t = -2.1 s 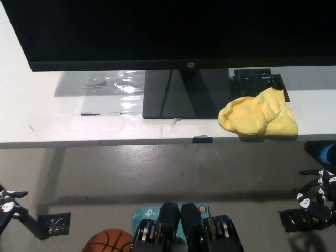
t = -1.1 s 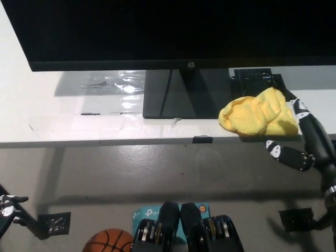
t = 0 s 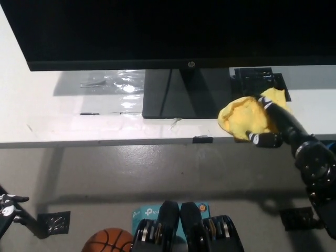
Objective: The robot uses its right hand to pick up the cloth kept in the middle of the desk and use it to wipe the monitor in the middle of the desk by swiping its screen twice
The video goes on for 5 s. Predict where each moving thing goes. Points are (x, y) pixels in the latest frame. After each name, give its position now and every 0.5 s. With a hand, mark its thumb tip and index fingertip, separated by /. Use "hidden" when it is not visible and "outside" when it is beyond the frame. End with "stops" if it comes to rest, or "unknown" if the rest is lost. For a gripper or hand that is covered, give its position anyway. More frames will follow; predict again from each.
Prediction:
yellow cloth: (256, 116) (249, 117) (251, 120) (258, 115) (307, 68) (331, 32) (313, 24) (276, 9) (197, 3) (138, 4) (184, 2)
black HP monitor: (181, 40) (181, 40) (181, 40) (181, 40) (181, 40) (181, 40) (178, 40) (172, 39) (177, 38) (185, 38) (183, 37)
left robot hand: (29, 198)/(26, 224) (29, 197)/(25, 219) (29, 197)/(25, 219) (29, 200)/(25, 228) (29, 206)/(25, 233) (26, 210)/(25, 234) (25, 216)/(26, 235) (28, 219)/(26, 239) (29, 219)/(29, 241) (29, 220)/(31, 237) (30, 221)/(31, 239)
right robot hand: (247, 133)/(258, 97) (245, 128)/(249, 100) (250, 117)/(250, 98) (259, 110)/(265, 91) (296, 86)/(309, 66) outside (319, 20)/(323, 6) (296, 5)/(304, 0) outside outside outside

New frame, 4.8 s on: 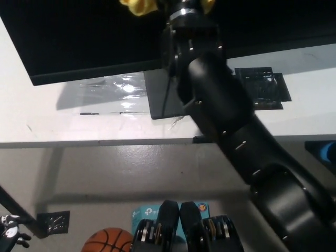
yellow cloth: (164, 2) (214, 2) (275, 18) (288, 25) (279, 27) (228, 23) (180, 22) (224, 39) (276, 98) (286, 115) (279, 97)
black HP monitor: (182, 37) (185, 37) (183, 37) (180, 38) (176, 38) (170, 38) (182, 37) stops
left robot hand: (29, 220)/(31, 238) (30, 222)/(32, 240) (32, 223)/(32, 241) (31, 223)/(32, 242) (31, 223)/(32, 245) (36, 223)/(35, 246) (38, 226)/(38, 243) (36, 223)/(37, 239) (34, 221)/(35, 239) (33, 221)/(34, 240) (33, 225)/(34, 243)
right robot hand: outside outside (275, 3)/(276, 0) (286, 17)/(289, 2) (278, 18)/(282, 1) (224, 10)/(229, 0) (174, 6)/(180, 0) (226, 30)/(228, 8) (280, 91)/(280, 70) (295, 111)/(296, 92) (287, 89)/(289, 68)

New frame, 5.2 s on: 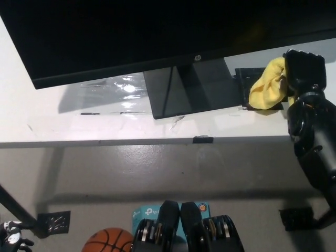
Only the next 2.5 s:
yellow cloth: (276, 88) (271, 90) (276, 95) stops
left robot hand: (34, 227)/(34, 244) (33, 224)/(35, 241) (34, 221)/(35, 239) (34, 219)/(34, 238) stops
right robot hand: (282, 77)/(285, 56) (272, 94)/(274, 60) (278, 104)/(282, 63) (298, 115)/(303, 75) (298, 189)/(295, 172) (295, 200)/(292, 184)

